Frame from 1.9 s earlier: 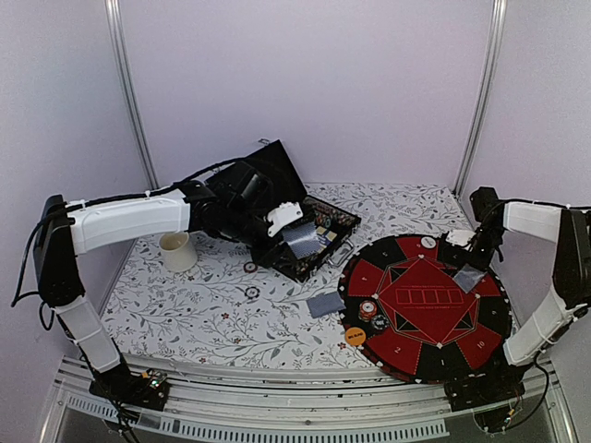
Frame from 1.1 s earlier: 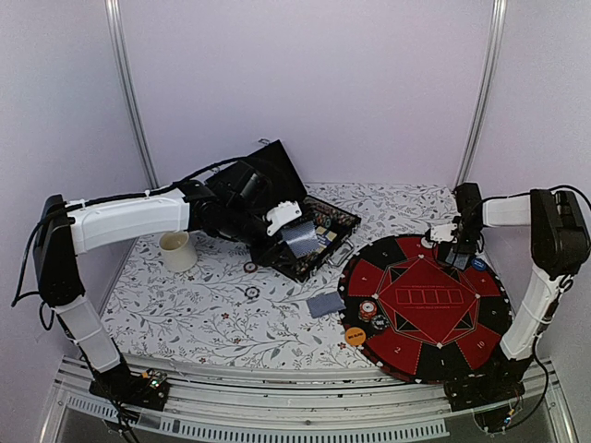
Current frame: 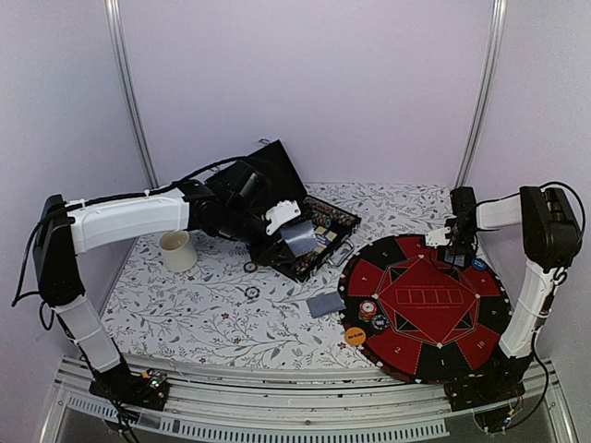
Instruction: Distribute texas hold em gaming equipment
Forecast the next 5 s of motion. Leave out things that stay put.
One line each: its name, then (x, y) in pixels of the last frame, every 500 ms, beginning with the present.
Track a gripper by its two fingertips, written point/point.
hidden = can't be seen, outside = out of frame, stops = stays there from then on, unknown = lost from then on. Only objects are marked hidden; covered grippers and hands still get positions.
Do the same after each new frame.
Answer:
blue-backed playing card: (299, 238) (299, 238) (299, 237) (298, 235) (298, 235) (299, 234) (300, 234) (305, 231) (317, 223) (350, 208) (346, 237)
robot's right gripper: (454, 244)/(454, 241) (458, 241)/(457, 226) (444, 141)/(473, 121) (340, 221)/(351, 213) (303, 235)/(313, 231) (305, 236)/(312, 232) (308, 236)/(313, 234) (312, 235)/(313, 235) (321, 231)/(321, 230) (371, 198)/(372, 198) (335, 270)/(335, 270)

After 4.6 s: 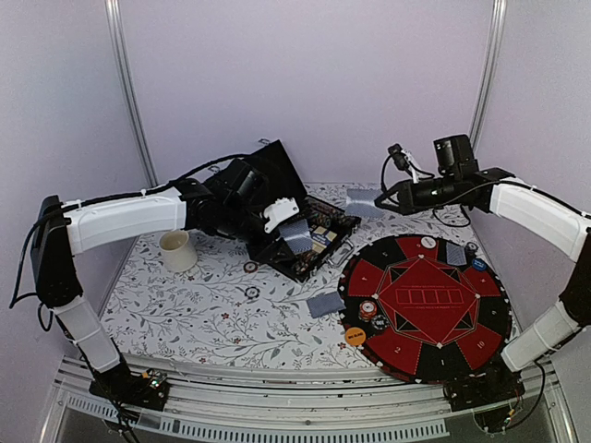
blue-backed playing card: (366, 203) (339, 251) (312, 298) (314, 295) (317, 290) (320, 297) (323, 307) stops
deck of blue-backed cards: (296, 237) (295, 238) (294, 239) (278, 262) (262, 286) (256, 294) stops
blue-backed playing card: hidden hidden hidden hidden (273, 363) (271, 369) (268, 377) stops
robot's left gripper: (285, 240)/(291, 256) (285, 240)/(291, 256) (284, 240)/(290, 256) (284, 240)/(290, 256) (285, 240)/(291, 256) (285, 240)/(291, 256) (285, 240)/(291, 256) (270, 258)/(282, 268) (250, 292)/(264, 294) (252, 303)/(265, 304) (253, 310)/(266, 312)
robot's right gripper: (375, 205)/(375, 205) (326, 284)/(327, 284) (320, 294)/(321, 294) (322, 295)/(323, 295) (325, 288)/(326, 288) (333, 287)/(333, 287) (332, 301)/(337, 301) (326, 282)/(336, 280) (312, 281)/(322, 279) (309, 284)/(319, 283) (305, 287)/(311, 286)

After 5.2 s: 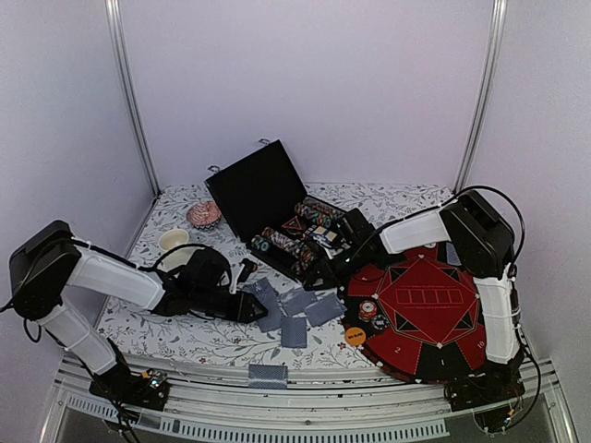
blue-backed playing card: (269, 314) (272, 301) (263, 273) (251, 290) (257, 291) (258, 293) (258, 293) (258, 293) (258, 293) (258, 293) hidden
blue-backed playing card: (298, 300) (297, 300) (295, 295) (295, 287) (287, 277) (270, 278) (261, 289) (259, 291) (259, 292) (259, 293) hidden
robot's left gripper: (255, 311)/(266, 312) (264, 304)/(264, 304) (251, 269)/(251, 269) (246, 283)/(246, 283) (242, 275)/(253, 282) (220, 255)/(234, 259) (227, 259)/(240, 262) (226, 266)/(239, 269) (224, 276)/(235, 277) (253, 285)/(264, 291) (275, 330)/(289, 337)
robot's right gripper: (306, 289)/(308, 289) (306, 292)/(307, 292) (304, 281)/(304, 280) (305, 273)/(305, 273) (295, 256)/(295, 256) (271, 266)/(271, 266) (266, 271)/(266, 270) (260, 271)/(261, 264) (279, 267)/(282, 262) (297, 315)/(301, 307) (327, 306)/(334, 299)

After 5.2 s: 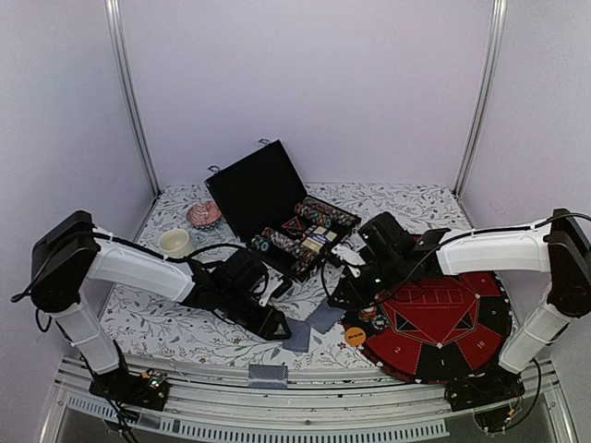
blue-backed four of clubs card: (296, 335) (296, 337) (285, 328) (290, 265) (290, 247) (295, 240) (302, 231) (307, 230) (309, 232) (304, 212) (299, 193)
robot's left gripper: (276, 330)/(290, 336) (287, 329)/(292, 331) (281, 323)/(281, 323) (281, 252)/(281, 252) (278, 241)/(278, 241) (281, 239)/(281, 239) (304, 244)/(304, 244) (310, 242)/(310, 242) (308, 237)/(308, 237) (310, 216)/(310, 216) (295, 199)/(295, 199)
robot's right gripper: (329, 304)/(336, 297) (330, 304)/(336, 297) (329, 300)/(335, 293) (313, 267)/(319, 255) (314, 249)/(317, 238) (344, 193)/(351, 184) (327, 204)/(333, 206) (307, 218)/(306, 219) (308, 216)/(308, 216) (321, 205)/(322, 203) (342, 221)/(346, 195)

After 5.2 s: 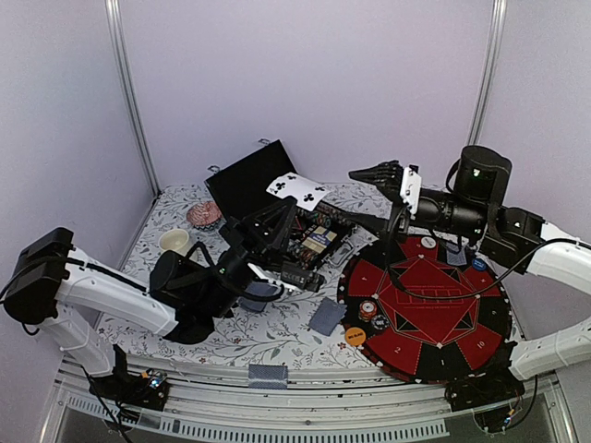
blue-backed four of clubs card: (298, 191) (296, 190) (299, 197) (317, 200) hidden hidden (392, 293) stops
robot's left gripper: (294, 199)/(294, 199) (293, 198)/(294, 199) (297, 202)/(297, 203) (288, 186)/(305, 218) (267, 215)/(287, 255) (258, 219)/(280, 257) (259, 231)/(280, 268) (259, 231)/(280, 268) (257, 231)/(279, 268) (265, 282)/(279, 305) (268, 348)/(275, 368)
robot's right gripper: (339, 215)/(347, 177) (321, 211)/(326, 181) (320, 192)/(320, 187) (361, 194)/(361, 193) (404, 256)/(405, 256) (400, 283)/(400, 283) (400, 305)/(400, 304) (398, 300)/(398, 299) (400, 307)/(398, 301) (405, 274)/(405, 250) (350, 259)/(356, 240)

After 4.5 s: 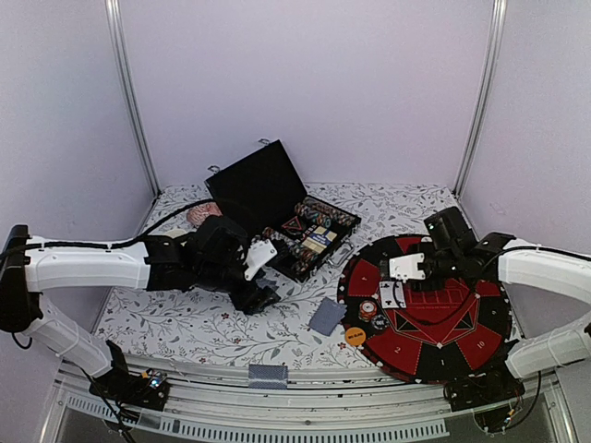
robot's left gripper: (265, 276)/(279, 300) (267, 347)/(275, 367) (276, 358)/(280, 375) (277, 365)/(279, 373) (278, 372)/(278, 375) (277, 372)/(277, 372) (274, 353)/(274, 354) (262, 329)/(265, 332) (239, 367)/(252, 372) (240, 373)/(257, 377) (254, 376)/(262, 379)
robot's right gripper: (406, 281)/(405, 257) (351, 254)/(358, 235) (351, 267)/(357, 248) (353, 271)/(358, 252) (354, 272)/(359, 252) (353, 281)/(358, 263) (325, 334)/(325, 319) (306, 346)/(306, 333) (295, 389)/(300, 381) (287, 389)/(295, 384) (276, 385)/(284, 380)

